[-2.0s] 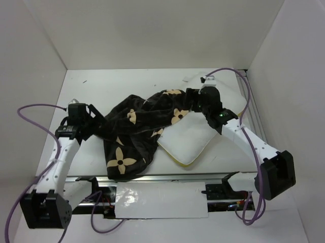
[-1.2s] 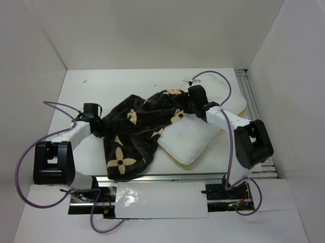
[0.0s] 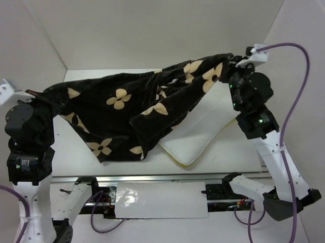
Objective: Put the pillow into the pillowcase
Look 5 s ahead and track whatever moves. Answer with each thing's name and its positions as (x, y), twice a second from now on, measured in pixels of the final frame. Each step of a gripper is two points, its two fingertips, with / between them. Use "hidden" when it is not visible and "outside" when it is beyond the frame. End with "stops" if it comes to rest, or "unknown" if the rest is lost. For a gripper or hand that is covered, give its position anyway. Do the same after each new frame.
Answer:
black pillowcase with tan flowers: (135, 106) (129, 96) (127, 105) (134, 122) (137, 124) (129, 112) (113, 98) (104, 111) (112, 112) stops
white pillow with yellow edge: (201, 120) (196, 119) hidden (193, 117) (193, 117) (193, 116) (193, 115) stops
robot's left gripper: (54, 90)/(54, 90) (6, 71)/(6, 71) outside (56, 73)/(56, 73) (60, 87)/(60, 87) (26, 72)/(26, 72) outside (39, 67)/(39, 67) (59, 79)/(72, 71) (104, 72)/(122, 70) (176, 121)/(186, 129)
robot's right gripper: (225, 58)/(225, 58) (267, 34)/(267, 34) (298, 24)/(298, 24) (203, 69)/(203, 69) (190, 78)/(190, 78) (194, 58)/(194, 58) (220, 45)/(220, 45) (191, 54)/(191, 54) (180, 65)/(195, 62) (206, 73)/(225, 76) (214, 98)/(232, 105)

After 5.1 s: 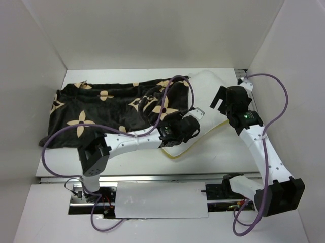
black pillowcase with tan flowers: (113, 112) (113, 112) (113, 112) (110, 112) (110, 112) (114, 113) (125, 118) (130, 120) (140, 123) (145, 125) (145, 125)
white pillow with yellow edge: (193, 113) (193, 113) (193, 113) (194, 111) (198, 106) (206, 97) (216, 90) (224, 81) (227, 74) (225, 90) (223, 104)
robot's left gripper: (177, 125)/(186, 132) (175, 118)/(184, 123) (181, 123)/(181, 123) (149, 94)/(149, 94) (144, 104)/(144, 104) (145, 103)/(145, 103) (144, 98)/(144, 98) (164, 102)/(164, 102) (211, 138)/(215, 142) (152, 117)/(169, 120) (120, 141)/(123, 139)
robot's right gripper: (215, 102)/(232, 109) (209, 111)/(226, 118) (200, 123)/(217, 127) (169, 143)/(185, 136) (168, 138)/(174, 134) (200, 117)/(200, 117) (223, 110)/(223, 110) (240, 101)/(240, 101) (241, 82)/(241, 82) (212, 90)/(212, 90) (192, 120)/(192, 120)

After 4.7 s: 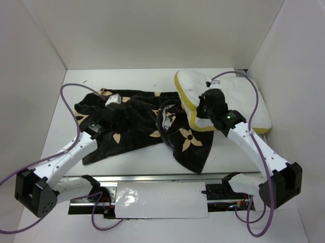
black pillowcase with tan flowers: (145, 125) (145, 125) (141, 125) (138, 125) (137, 125) (136, 124) (131, 120) (127, 117) stops
white pillow with yellow edge: (222, 102) (223, 105) (223, 105) (225, 104) (226, 103) (226, 102) (226, 102) (222, 109) (219, 115) stops
robot's left gripper: (122, 127)/(137, 123) (118, 142)/(120, 141) (105, 140)/(108, 136) (83, 144)/(88, 137) (87, 104)/(99, 96) (97, 109)/(107, 104) (90, 98)/(101, 90) (95, 88)/(109, 83) (133, 113)/(149, 112) (145, 120)/(154, 120) (149, 118)/(149, 118)
robot's right gripper: (198, 109)/(198, 109) (195, 116)/(195, 116) (198, 115)/(198, 115) (202, 113)/(202, 113) (206, 107)/(206, 107) (205, 109)/(205, 109) (205, 105)/(205, 105) (196, 118)/(196, 118) (184, 124)/(202, 120) (179, 129)/(194, 125) (190, 123)/(190, 123)

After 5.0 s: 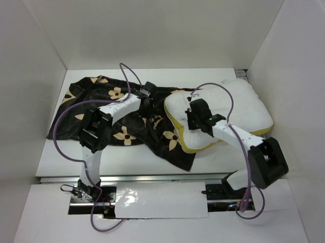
black pillowcase with tan flowers: (127, 117) (127, 116) (127, 116) (127, 116) (127, 116) (125, 114) (122, 114) stops
white pillow with yellow edge: (218, 114) (214, 119) (211, 125) (209, 115) (206, 108) (201, 103) (196, 102) (194, 105) stops
robot's left gripper: (148, 118)/(148, 118) (153, 105)/(153, 105) (154, 109)/(154, 109) (158, 113)/(158, 113) (160, 116)/(160, 116) (160, 119)/(160, 119) (158, 120)/(158, 120) (156, 118)/(156, 118) (151, 122)/(159, 122) (139, 99)/(156, 98) (140, 96)/(152, 96)
robot's right gripper: (189, 124)/(189, 124) (193, 123)/(193, 123) (186, 134)/(186, 134) (178, 119)/(178, 119) (172, 112)/(172, 112) (172, 103)/(172, 103) (163, 111)/(163, 111) (154, 110)/(158, 111) (160, 104)/(174, 107) (188, 86)/(202, 83) (176, 95)/(187, 86)

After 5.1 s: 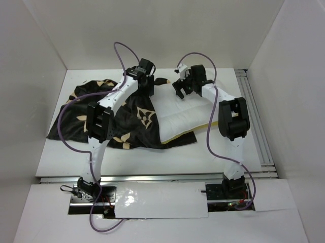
black pillowcase with tan flowers: (121, 115) (117, 114) (114, 113) (114, 114) (114, 114) (114, 114) (115, 114) (120, 113) (131, 112) (133, 112) (133, 112)
white pillow with yellow edge: (194, 106) (187, 120) (182, 133) (184, 143) (185, 143) (185, 144) (183, 145) (185, 146) (191, 148) (193, 147) (193, 144)
robot's left gripper: (142, 95)/(151, 95) (150, 94)/(150, 94) (170, 94)/(170, 94) (168, 102)/(168, 102) (162, 99)/(166, 100) (162, 101)/(162, 101) (167, 88)/(167, 88) (178, 105)/(178, 105) (189, 120)/(189, 120) (173, 110)/(187, 116) (134, 116)/(150, 116)
robot's right gripper: (176, 95)/(185, 86) (181, 94)/(181, 94) (182, 111)/(182, 111) (181, 107)/(193, 103) (178, 112)/(188, 106) (179, 114)/(179, 114) (176, 109)/(176, 109) (178, 108)/(178, 108) (189, 109)/(189, 109) (187, 104)/(198, 107) (169, 111)/(186, 107)

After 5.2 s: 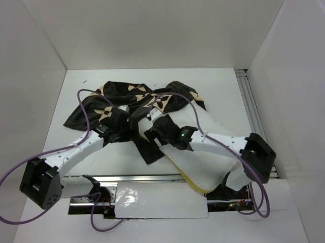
robot's left gripper: (124, 139)/(140, 136) (122, 137)/(136, 134) (133, 132)/(144, 131) (139, 129)/(139, 129) (153, 137)/(153, 137) (162, 152)/(162, 152) (156, 152)/(169, 158) (166, 103)/(181, 109) (172, 95)/(182, 103) (172, 92)/(177, 96) (177, 94)/(177, 94)
robot's right gripper: (154, 141)/(167, 130) (165, 137)/(166, 136) (166, 133)/(167, 132) (167, 131)/(168, 130) (160, 117)/(161, 117) (157, 125)/(158, 125) (159, 119)/(173, 116) (199, 104)/(214, 108) (202, 104)/(214, 106) (197, 108)/(210, 109) (190, 112)/(190, 112)

